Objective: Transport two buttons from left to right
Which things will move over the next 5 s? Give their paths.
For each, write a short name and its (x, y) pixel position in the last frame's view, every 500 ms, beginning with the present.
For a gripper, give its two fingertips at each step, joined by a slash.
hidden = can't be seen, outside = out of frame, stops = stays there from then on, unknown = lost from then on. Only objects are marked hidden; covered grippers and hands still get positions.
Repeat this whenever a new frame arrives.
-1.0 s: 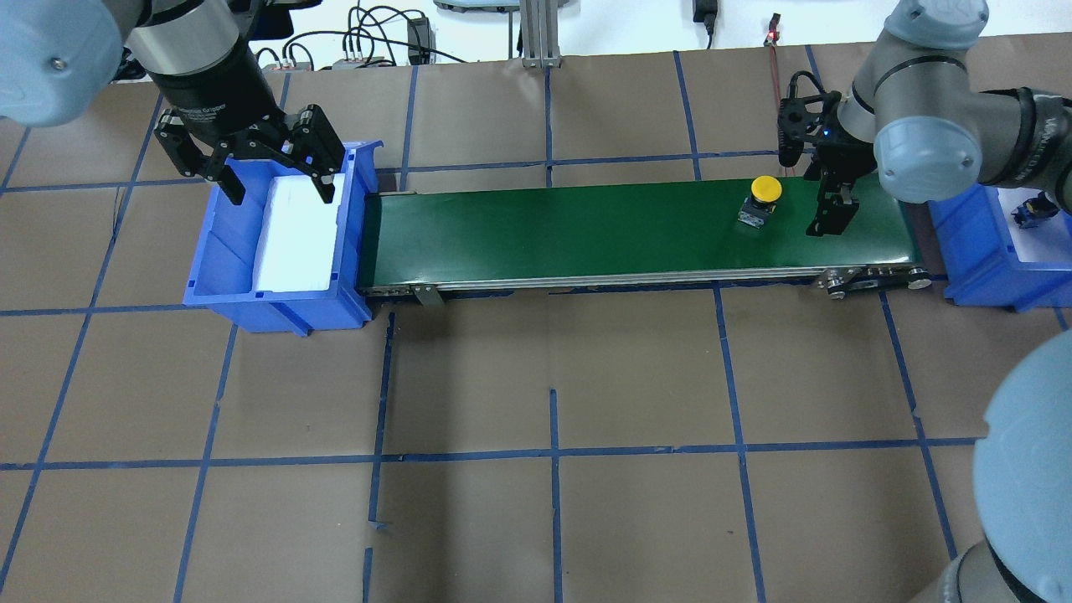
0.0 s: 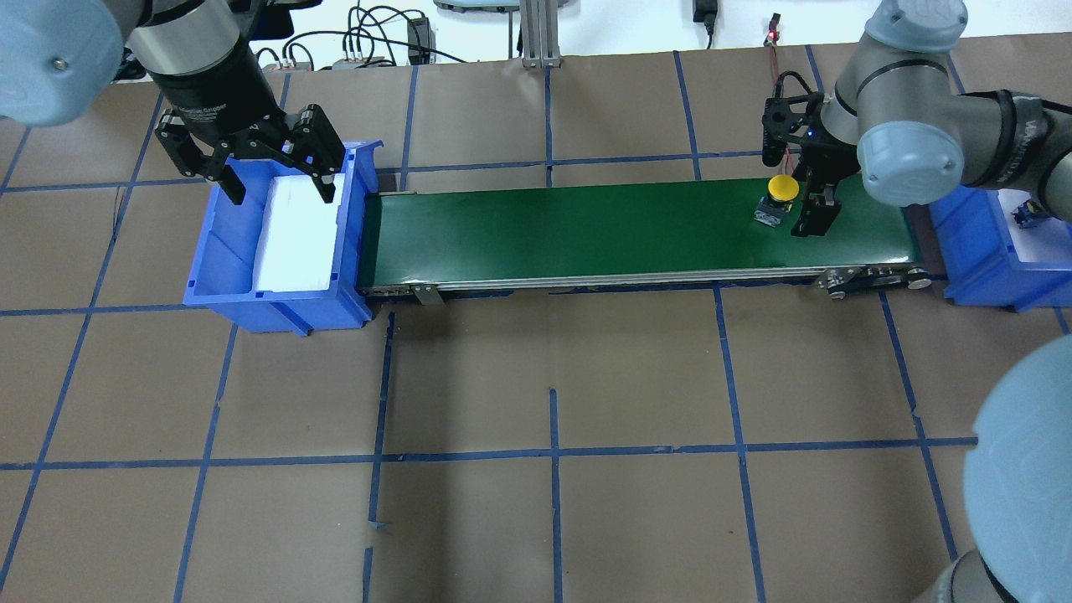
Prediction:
yellow-capped push button: (777, 201) (785, 200) (792, 200) (804, 190) (875, 158) (999, 139) (1045, 158) (1027, 204) (1023, 213) stops
robot's right gripper: (799, 232)/(800, 181) (797, 234)/(798, 183) (797, 232)/(797, 182) (802, 217)/(802, 194) (879, 155)/(878, 134) (1009, 145)/(1004, 123) (1050, 209)/(1041, 189) (1019, 235)/(1010, 215) (1024, 235)/(1011, 203) (1057, 216)/(1037, 159) (1022, 156)/(1014, 98)

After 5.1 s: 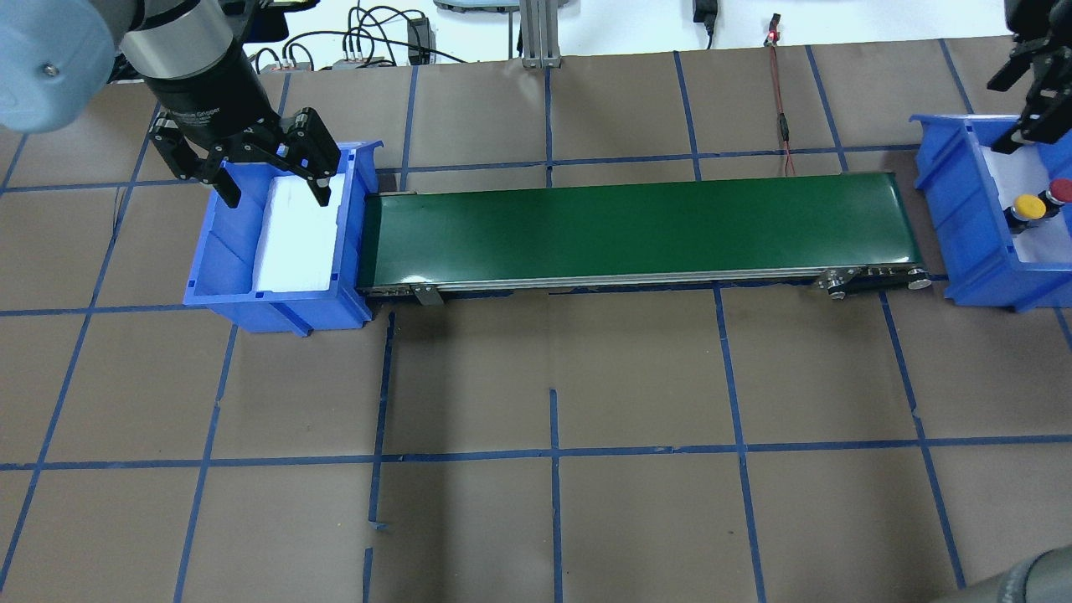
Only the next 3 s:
robot's right gripper: (998, 147)/(995, 89) (857, 131)/(886, 79) (762, 145)/(824, 107) (733, 169)/(816, 154) (740, 164)/(830, 158) stops

